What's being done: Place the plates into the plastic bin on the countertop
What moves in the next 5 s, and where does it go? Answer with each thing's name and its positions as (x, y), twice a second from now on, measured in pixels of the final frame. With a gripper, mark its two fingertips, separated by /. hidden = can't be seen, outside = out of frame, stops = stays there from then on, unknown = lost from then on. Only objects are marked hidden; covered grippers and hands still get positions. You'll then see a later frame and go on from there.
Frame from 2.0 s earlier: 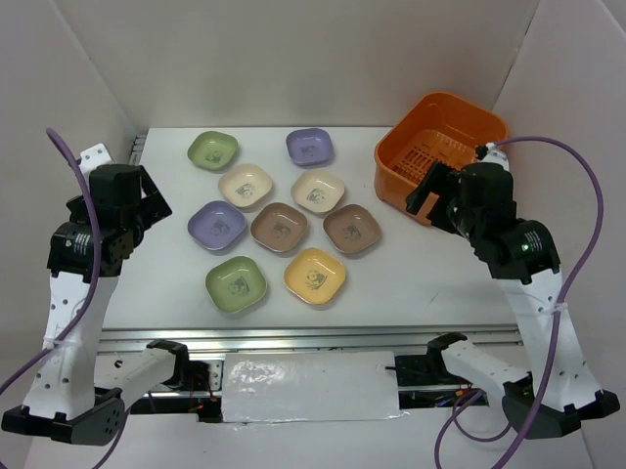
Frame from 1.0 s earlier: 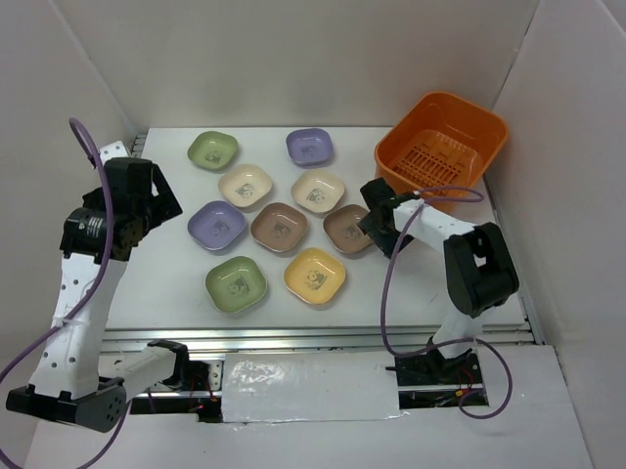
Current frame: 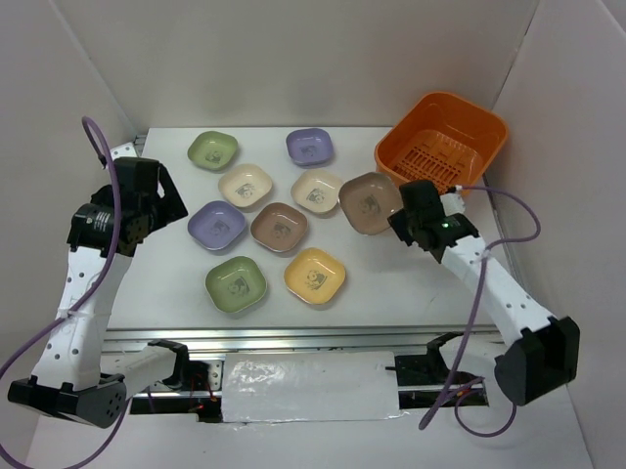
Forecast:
brown square plate: (372, 203) (416, 156) (433, 154) (422, 161) (429, 155) (429, 155) (429, 155) (429, 155) hidden (429, 155) (429, 155)
yellow square plate: (315, 276) (315, 276) (315, 276) (315, 276) (315, 276) (315, 276) (315, 276) (334, 270) (418, 160) (445, 128) (437, 132)
robot's left gripper: (135, 223)/(174, 207) (150, 214)/(188, 201) (158, 219)/(196, 210) (166, 219)/(204, 211) (167, 216)/(205, 208) (171, 217)/(208, 207) (172, 228)/(208, 217) (165, 233)/(202, 222) (168, 229)/(204, 218) (171, 238)/(207, 228) (171, 237)/(207, 228)
robot's right gripper: (394, 223)/(394, 223) (453, 124)/(453, 124) (457, 162)/(457, 162) (436, 149)/(453, 163) (406, 102)/(435, 125) (355, 259)/(381, 278) (335, 288)/(355, 299) (356, 283)/(356, 283) (441, 173)/(441, 173) (464, 142)/(464, 142) (458, 147)/(458, 147)

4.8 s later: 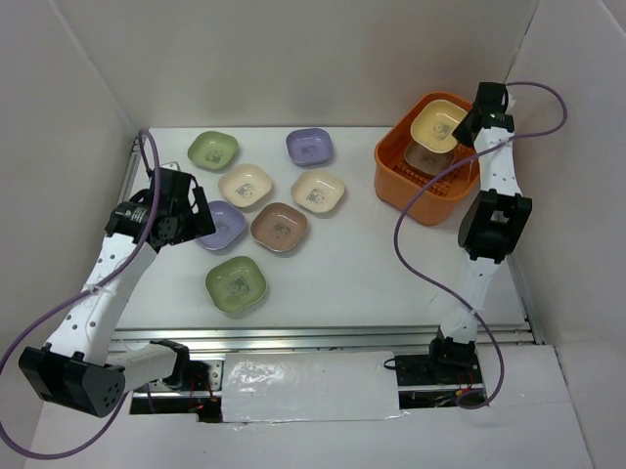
yellow square plate: (439, 126) (434, 143) (431, 152) (431, 152) hidden (431, 152) stops
green square plate: (236, 284) (236, 284) (236, 284) (234, 286) (239, 281) (258, 262) (272, 240) (387, 136) (443, 126) (436, 149) (433, 152)
robot's left gripper: (170, 238)/(206, 228) (173, 234)/(209, 225) (170, 253)/(204, 238) (194, 296)/(220, 280) (214, 293)/(214, 293) (234, 264)/(234, 264) (246, 240)/(246, 240) (199, 223)/(232, 205) (188, 246)/(221, 231) (190, 250)/(223, 236) (182, 265)/(209, 245)
robot's right gripper: (460, 140)/(460, 140) (448, 132)/(469, 146) (427, 80)/(457, 97) (337, 165)/(365, 172) (344, 160)/(372, 166) (282, 227)/(310, 220) (296, 238)/(305, 236) (386, 153)/(386, 153) (471, 148)/(471, 148) (450, 152)/(460, 163) (429, 103)/(451, 125)

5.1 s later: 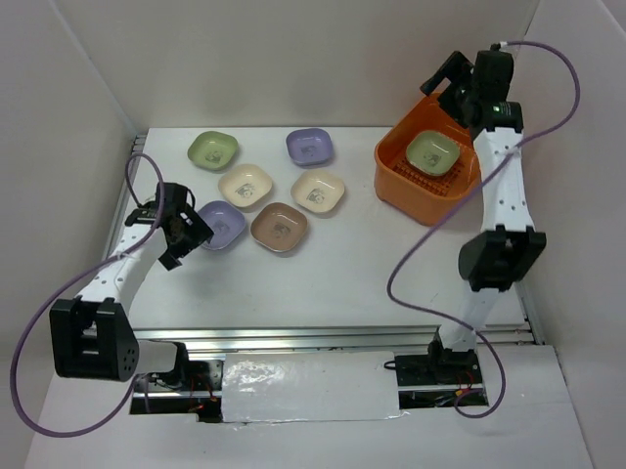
purple square plate: (216, 225) (213, 220) (218, 220) (236, 210) (347, 157) (445, 122) (442, 134) (435, 146) (432, 151) stops
robot's left gripper: (180, 262)/(206, 241) (191, 251)/(199, 243) (183, 243)/(183, 243) (213, 214)/(213, 214) (195, 209)/(226, 190) (205, 210)/(236, 193) (220, 220)/(251, 207) (237, 236)/(264, 220) (246, 243)/(259, 234) (254, 243)/(254, 243) (258, 235)/(258, 235)
robot's right gripper: (423, 89)/(447, 110) (366, 120)/(394, 133) (272, 165)/(301, 163) (251, 205)/(272, 202) (323, 176)/(323, 176) (470, 144)/(470, 144) (452, 145)/(460, 154) (433, 78)/(458, 103) (397, 100)/(425, 119) (322, 153)/(352, 155) (298, 221)/(305, 218)

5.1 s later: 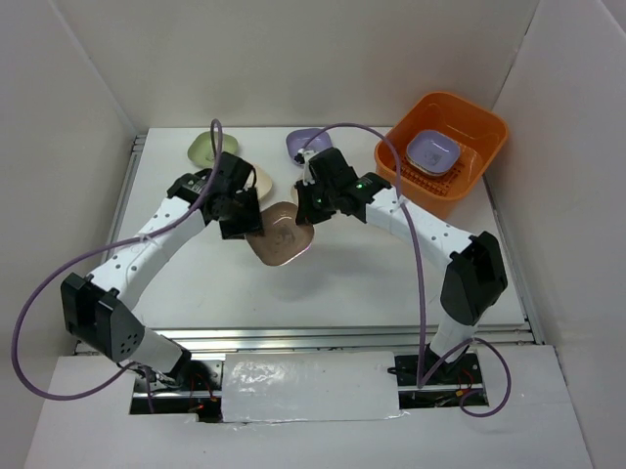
brown square plate: (280, 234) (361, 145) (433, 139) (436, 147) stops
cream square plate: (245, 186) (245, 186) (245, 186) (245, 186) (245, 186) (247, 189) (256, 201) (276, 196) (319, 179) (456, 115) (444, 128)
robot's left gripper: (244, 237)/(263, 233) (172, 204)/(203, 180) (204, 239)/(232, 222) (196, 243)/(222, 225) (207, 220)/(224, 198) (223, 195)/(227, 189) (232, 210)/(232, 210) (245, 199)/(245, 199) (206, 183)/(239, 167) (202, 202)/(233, 187) (208, 204)/(239, 192)
robot's right gripper: (299, 221)/(299, 221) (388, 148)/(388, 148) (465, 143)/(465, 143) (446, 132)/(466, 153) (416, 83)/(442, 104) (388, 126)/(407, 144) (359, 124)/(381, 138) (289, 192)/(309, 192) (329, 180)/(329, 180) (482, 126)/(482, 126) (459, 133)/(471, 145)

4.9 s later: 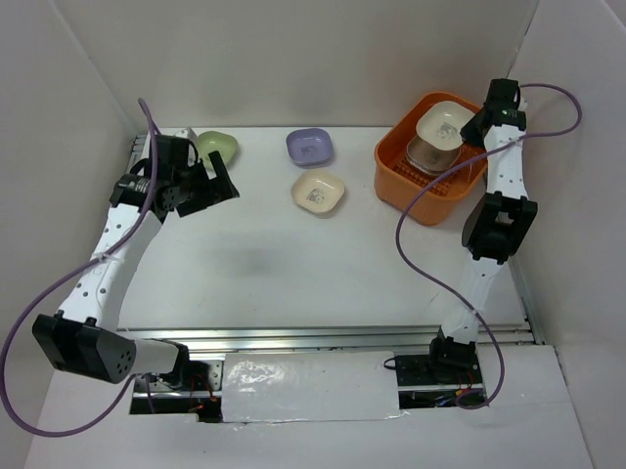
cream square plate: (445, 125) (438, 140) (433, 149) (433, 149) (433, 149) (433, 149) (433, 149) (433, 149) (433, 149) (433, 149) hidden
cream square plate: (318, 191) (318, 191) (318, 191) (320, 194) (318, 203) (310, 211) (365, 152) (437, 133) (435, 145) stops
robot's left gripper: (206, 205)/(237, 193) (240, 207)/(266, 193) (281, 215)/(302, 198) (298, 206)/(298, 206) (291, 203)/(291, 203) (283, 209)/(283, 209) (215, 184)/(246, 167) (195, 179)/(225, 162) (199, 189)/(227, 173) (182, 197)/(195, 171) (194, 178)/(198, 153)
robot's right gripper: (465, 140)/(466, 141) (456, 93)/(478, 117) (413, 117)/(438, 135) (405, 133)/(430, 150) (329, 176)/(359, 177) (335, 212)/(340, 212) (380, 165)/(380, 165) (472, 139)/(472, 139) (453, 128)/(475, 148) (423, 80)/(448, 100) (364, 141)/(377, 148)

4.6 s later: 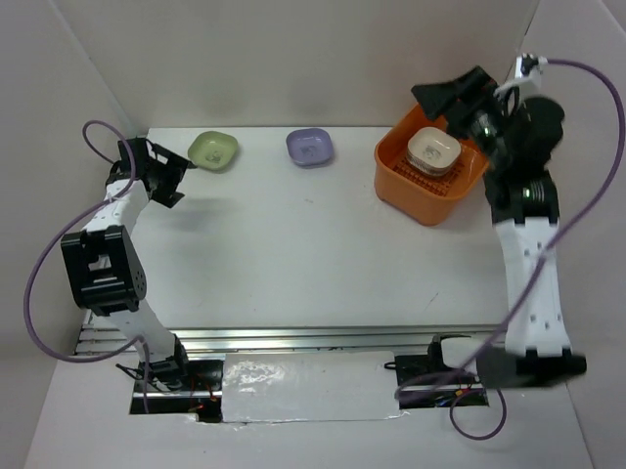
green square plate: (212, 150) (214, 149) (216, 148) (279, 171) (287, 190) (294, 191) (365, 168) (436, 145) stops
robot's left gripper: (183, 194)/(194, 167) (195, 175)/(199, 150) (206, 166)/(206, 166) (249, 175)/(249, 175) (262, 195)/(262, 195) (247, 200)/(276, 190) (170, 183)/(197, 159) (192, 206)/(218, 187) (246, 196)/(267, 180) (279, 183)/(291, 163) (284, 164)/(290, 155)
robot's right gripper: (415, 87)/(438, 104) (365, 144)/(378, 149) (374, 148)/(389, 153) (320, 128)/(351, 134) (313, 199)/(340, 198) (317, 203)/(317, 203) (438, 136)/(438, 136) (444, 146)/(463, 165) (415, 100)/(442, 121) (386, 167)/(404, 183) (396, 181)/(414, 194)

